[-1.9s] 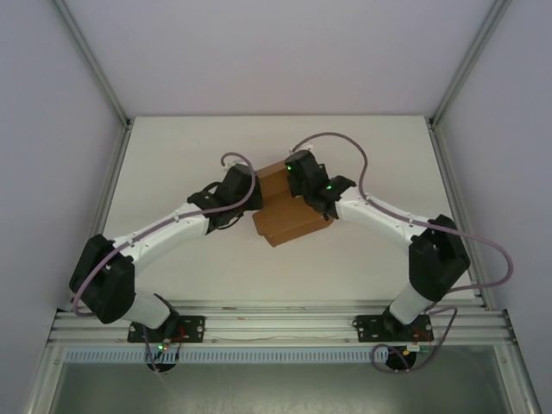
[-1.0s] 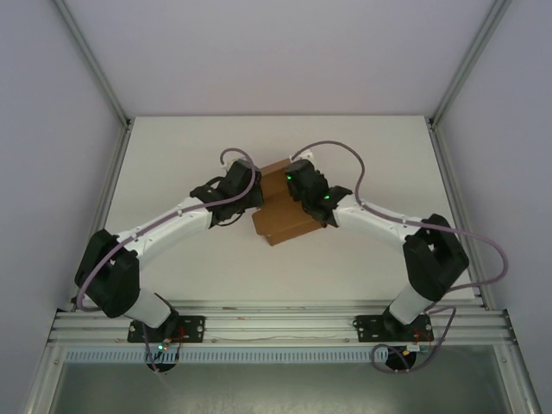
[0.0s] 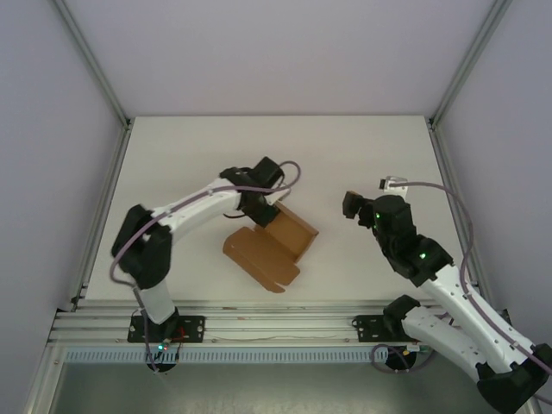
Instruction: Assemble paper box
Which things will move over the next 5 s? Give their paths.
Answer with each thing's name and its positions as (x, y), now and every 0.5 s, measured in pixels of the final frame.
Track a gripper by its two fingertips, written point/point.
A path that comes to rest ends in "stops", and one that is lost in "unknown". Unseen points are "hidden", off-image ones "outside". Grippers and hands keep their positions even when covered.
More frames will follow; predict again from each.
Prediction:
brown cardboard box: (272, 246) (275, 235) (279, 232) (279, 232) (279, 232) (272, 224) (273, 213) (286, 206) stops
robot's left gripper: (269, 216)/(270, 217) (274, 215)/(274, 216) (275, 209)/(280, 219) (274, 164)/(296, 189) (182, 194)/(215, 191) (173, 212)/(206, 205) (173, 213)/(206, 205) (187, 207)/(218, 202) (227, 192)/(253, 201) (259, 174)/(270, 186) (264, 189)/(264, 189)
robot's right gripper: (348, 197)/(383, 196) (355, 210)/(390, 210) (355, 211)/(389, 211) (344, 217)/(376, 210) (286, 218)/(293, 196) (271, 220)/(272, 216) (301, 208)/(301, 208) (306, 226)/(308, 225) (294, 217)/(321, 209) (301, 192)/(316, 178) (310, 196)/(310, 196)

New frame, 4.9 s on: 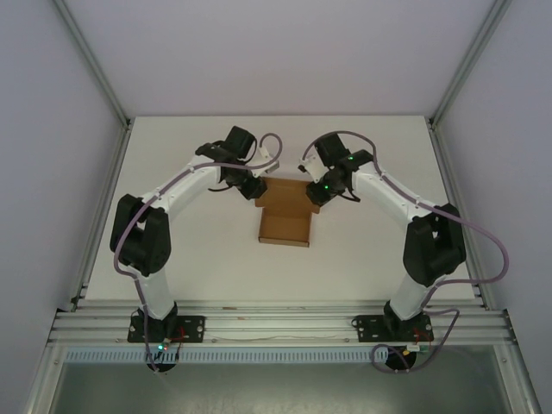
brown cardboard box: (286, 211) (288, 198) (283, 193) (283, 199) (285, 206) (283, 212) (284, 213) (288, 210) (288, 211) (285, 215) (285, 214)
robot's left gripper: (263, 188)/(266, 191) (266, 179)/(266, 179) (262, 174)/(263, 174) (265, 189)/(266, 189) (251, 198)/(271, 197) (238, 190)/(265, 182) (252, 208)/(269, 202) (264, 208)/(276, 204) (267, 207)/(272, 205) (264, 207)/(265, 207) (263, 208)/(265, 207)
robot's right gripper: (308, 197)/(311, 195) (311, 183)/(311, 182) (301, 178)/(302, 178) (303, 192)/(304, 192) (308, 201)/(309, 201) (304, 208)/(307, 207) (300, 220)/(309, 216) (309, 229)/(338, 220) (309, 197)/(335, 198) (296, 207)/(317, 212) (289, 208)/(305, 215)

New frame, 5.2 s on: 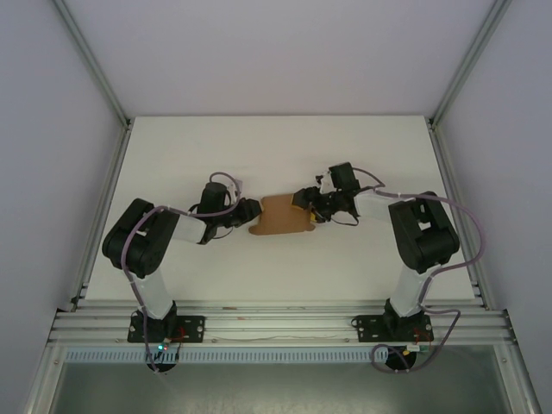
brown cardboard box: (285, 214) (283, 204) (281, 209) (282, 208) (284, 207) (284, 205) (283, 224) (290, 228) stops
robot's left gripper: (262, 209)/(265, 207) (252, 167)/(272, 176) (262, 195)/(272, 228) (264, 196)/(270, 227) (268, 200)/(271, 216) (269, 201)/(271, 215) (271, 222)/(272, 234) (280, 226)/(281, 238) stops
robot's right gripper: (289, 206)/(298, 211) (291, 196)/(297, 202) (294, 196)/(299, 207) (292, 197)/(297, 209) (293, 198)/(299, 212) (300, 186)/(312, 213) (348, 175)/(375, 179) (321, 211)/(338, 203) (312, 217)/(320, 212) (315, 213)/(315, 212) (315, 214)/(315, 214)

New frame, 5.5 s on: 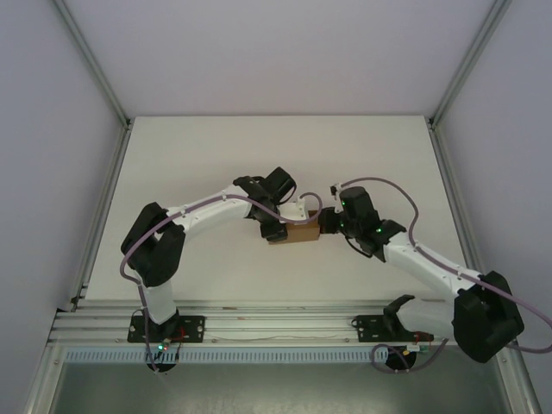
robot's left gripper: (283, 222)/(285, 236) (283, 220)/(286, 236) (270, 201)/(284, 228) (259, 214)/(266, 223) (267, 216)/(267, 216) (268, 218)/(269, 219) (268, 217)/(268, 217) (268, 219)/(269, 219) (269, 217)/(270, 217) (271, 217)/(271, 217) (259, 219)/(273, 223)
robot's right gripper: (317, 215)/(317, 215) (320, 216)/(320, 216) (317, 217)/(317, 217) (315, 217)/(315, 217) (315, 219)/(315, 219) (315, 222)/(315, 222) (314, 223)/(315, 223) (315, 224)/(315, 224) (309, 228)/(330, 222) (318, 209)/(337, 208) (320, 219)/(334, 219)

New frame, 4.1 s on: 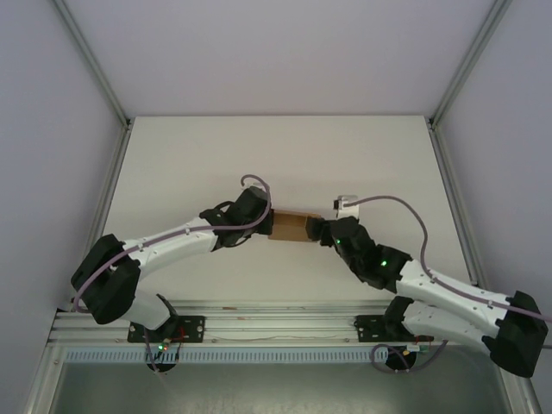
brown cardboard box: (294, 226) (294, 227) (294, 228) (291, 228) (290, 227) (289, 226) (285, 225) (286, 223) (287, 213) (291, 210) (292, 211)
robot's left gripper: (270, 217)/(271, 217) (271, 216)/(271, 217) (257, 217)/(275, 223) (253, 207)/(271, 209) (265, 221)/(268, 221) (261, 216)/(273, 217) (233, 187)/(263, 187) (192, 221)/(223, 215) (186, 223)/(217, 216) stops
robot's right gripper: (309, 219)/(332, 213) (320, 215)/(337, 215) (320, 220)/(334, 220) (317, 219)/(330, 218) (315, 219)/(325, 219) (313, 218)/(328, 217) (289, 209)/(314, 189) (283, 233)/(286, 207) (285, 224)/(285, 212) (289, 220)/(285, 200) (293, 226)/(290, 195)

